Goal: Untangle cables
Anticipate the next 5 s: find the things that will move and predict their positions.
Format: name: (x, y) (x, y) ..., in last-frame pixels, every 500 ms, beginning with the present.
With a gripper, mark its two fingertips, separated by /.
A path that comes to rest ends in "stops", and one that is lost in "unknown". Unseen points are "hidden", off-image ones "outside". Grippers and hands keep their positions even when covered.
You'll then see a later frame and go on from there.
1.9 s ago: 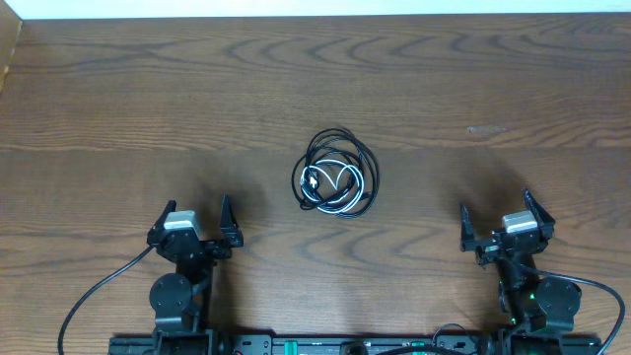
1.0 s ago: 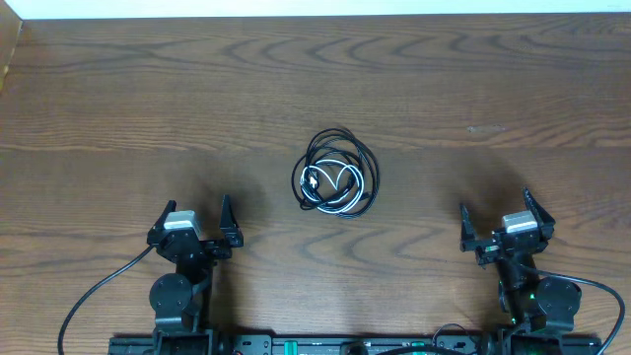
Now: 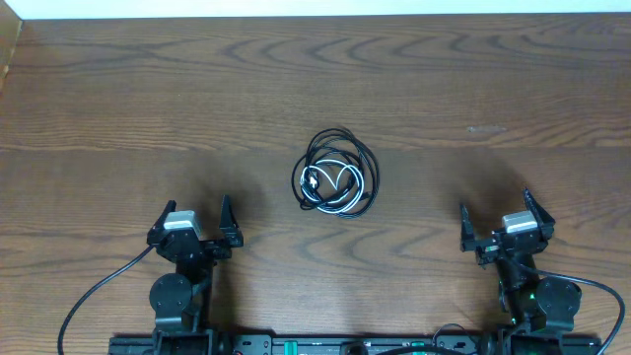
robot's left gripper: (177, 204)/(227, 199) (177, 204)/(227, 199) (177, 204)/(227, 199) (178, 203)/(228, 199) (184, 201)/(233, 199) (185, 166)/(238, 169) (190, 135)/(244, 142) (199, 141)/(249, 146) (241, 129)/(287, 133) (294, 144)/(333, 141) (292, 142)/(323, 140)
robot's right gripper: (462, 204)/(519, 190) (462, 204)/(519, 190) (462, 204)/(519, 190) (465, 199)/(524, 185) (457, 201)/(516, 182) (462, 197)/(528, 171) (447, 164)/(500, 121) (433, 126)/(463, 98) (432, 109)/(462, 85) (438, 101)/(469, 89) (418, 107)/(446, 95)

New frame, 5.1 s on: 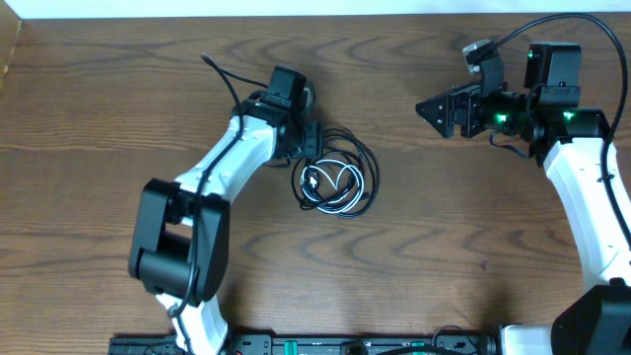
white cable: (333, 186) (333, 183) (323, 162) (312, 141) (296, 122) (305, 136) (303, 145) (303, 146) (299, 146) (311, 146) (335, 145)
long black cable: (338, 169) (336, 163) (323, 137) (310, 111) (301, 85) (311, 85) (310, 86) (309, 87) (306, 86) (310, 88) (321, 97)
black USB cable: (332, 179) (332, 176) (323, 156) (313, 134) (299, 109) (305, 110) (303, 115) (301, 117) (298, 116) (303, 117) (318, 126)
robot's left gripper: (294, 148)/(321, 146) (311, 144)/(313, 144) (324, 76)/(325, 75) (316, 59)/(317, 58) (319, 18)/(320, 17) (322, 6)/(322, 5) (316, 5)/(316, 4) (313, 4)/(313, 3) (313, 4)/(313, 3) (308, 21)/(308, 20) (248, 80)/(249, 79)
robot's right gripper: (417, 107)/(446, 95) (420, 104)/(447, 96) (398, 102)/(421, 92) (379, 106)/(401, 96) (349, 107)/(368, 98) (327, 109)/(345, 99) (323, 124)/(342, 116) (314, 140)/(330, 126) (307, 143)/(316, 133) (344, 124)/(344, 124) (423, 88)/(423, 88)

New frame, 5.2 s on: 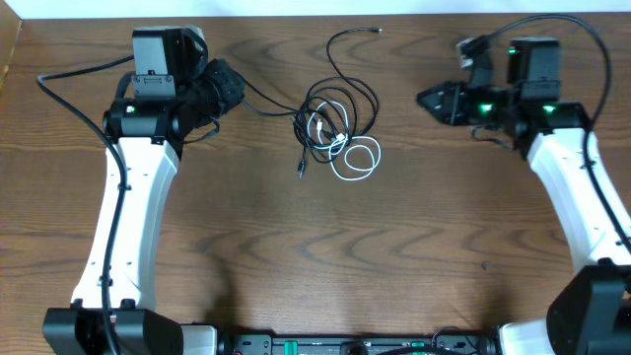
white cable: (345, 144) (344, 145) (341, 142) (336, 139) (343, 139) (377, 150) (379, 153) (342, 154) (315, 158) (314, 158) (309, 160)
long black cable: (325, 101) (324, 106) (322, 103) (319, 101) (321, 101) (321, 109) (306, 116) (291, 121) (286, 124) stops
black USB cable: (323, 130) (320, 134) (318, 134) (314, 133) (318, 132) (335, 138) (325, 145) (293, 150) (275, 153) stops
robot's left gripper: (240, 84)/(241, 83) (220, 114)/(222, 113) (219, 116)/(220, 115) (218, 116)/(219, 115) (214, 117)/(216, 116) (188, 119)/(190, 118) (151, 130)/(152, 129) (115, 146)/(117, 144) (140, 139)/(142, 138) stops
robot's right gripper: (416, 98)/(423, 98) (368, 136)/(385, 135) (355, 140)/(370, 137) (363, 135)/(370, 133) (392, 144)/(392, 144) (467, 157)/(467, 157) (493, 147)/(493, 147) (522, 147)/(522, 147) (397, 111)/(420, 110) (353, 143)/(364, 138) (336, 153)/(336, 153)

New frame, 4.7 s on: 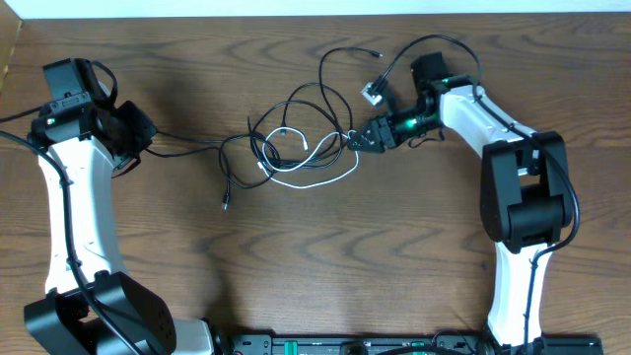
white cable: (314, 158) (307, 161) (317, 158) (322, 160) (320, 164) (320, 164) (320, 164) (318, 163) (315, 163) (307, 162) (301, 164)
long black cable: (286, 124) (286, 124) (283, 122) (282, 121) (282, 121) (282, 121) (282, 121) (280, 121) (278, 120) (271, 119) (277, 120)
black USB cable: (275, 153) (275, 153) (273, 151) (272, 151) (272, 151) (272, 151) (271, 151) (268, 152) (264, 153) stops
robot's left gripper: (142, 139)/(143, 138) (142, 139)/(144, 138) (142, 139)/(144, 138) (142, 139)/(144, 138) (142, 139)/(144, 138) (142, 139)/(144, 138) (144, 143)/(146, 141) (162, 141)/(177, 130) stops
robot's right gripper: (347, 146)/(355, 141) (337, 146)/(337, 146) (366, 39)/(366, 39) outside (366, 87)/(390, 83) (348, 125)/(371, 119) (351, 133)/(371, 124) (347, 146)/(365, 136) (334, 149)/(349, 138) (313, 148)/(316, 145) (340, 154)/(340, 154)

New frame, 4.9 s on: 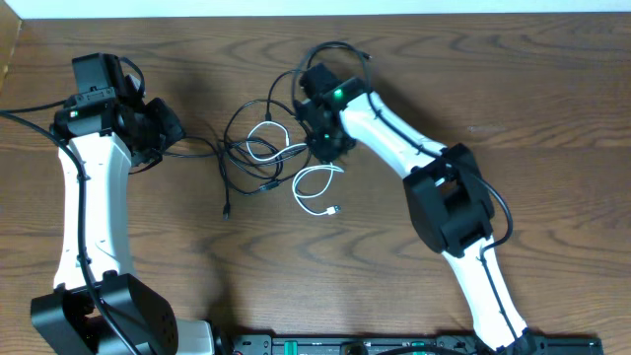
white cable: (301, 165) (300, 164) (300, 164) (299, 164) (317, 121) (380, 89) (423, 106) (367, 146) stops
long black cable: (276, 119) (279, 120) (279, 120) (279, 120) (278, 118) (283, 117) (292, 118) stops
black USB cable: (259, 155) (260, 155) (260, 155) (260, 155) (260, 154) (264, 154) (273, 156) stops
robot's left gripper: (165, 141)/(181, 128) (165, 140)/(181, 128) (165, 139)/(181, 126) (165, 139)/(181, 126) (165, 139)/(181, 126) (165, 139)/(181, 126) (165, 139)/(181, 126) (161, 142)/(185, 123) (163, 141)/(187, 122) (169, 143)/(193, 124) (168, 140)/(192, 122)
robot's right gripper: (329, 155)/(329, 155) (352, 105)/(353, 105) (337, 167)/(351, 152) (312, 187)/(314, 182) (317, 133)/(317, 133) (441, 10)/(441, 10) outside (562, 32)/(570, 31) (422, 69)/(442, 63) (377, 116)/(399, 111) (368, 137)/(391, 133)

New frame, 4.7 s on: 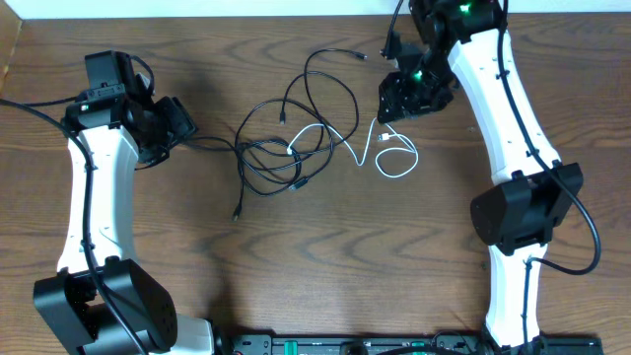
white cable: (364, 146) (363, 146) (363, 147) (379, 130) (464, 67) (556, 88) (573, 65) (588, 47) (589, 43) (590, 41) hidden
robot's left gripper: (169, 142)/(193, 124) (168, 140)/(192, 122) (168, 140)/(192, 122) (168, 140)/(192, 122) (168, 140)/(192, 122) (168, 140)/(192, 122) (168, 140)/(192, 122) (168, 140)/(192, 122) (167, 138)/(192, 120) (184, 120)/(211, 110) (234, 109)/(263, 107)
robot's right gripper: (381, 121)/(405, 117) (358, 145)/(380, 142) (351, 157)/(367, 156) (371, 129)/(371, 129) (482, 42)/(482, 42) (587, 7)/(587, 7) outside (613, 25)/outside (602, 15)/outside (546, 27)/(589, 42) (472, 41)/(517, 43)

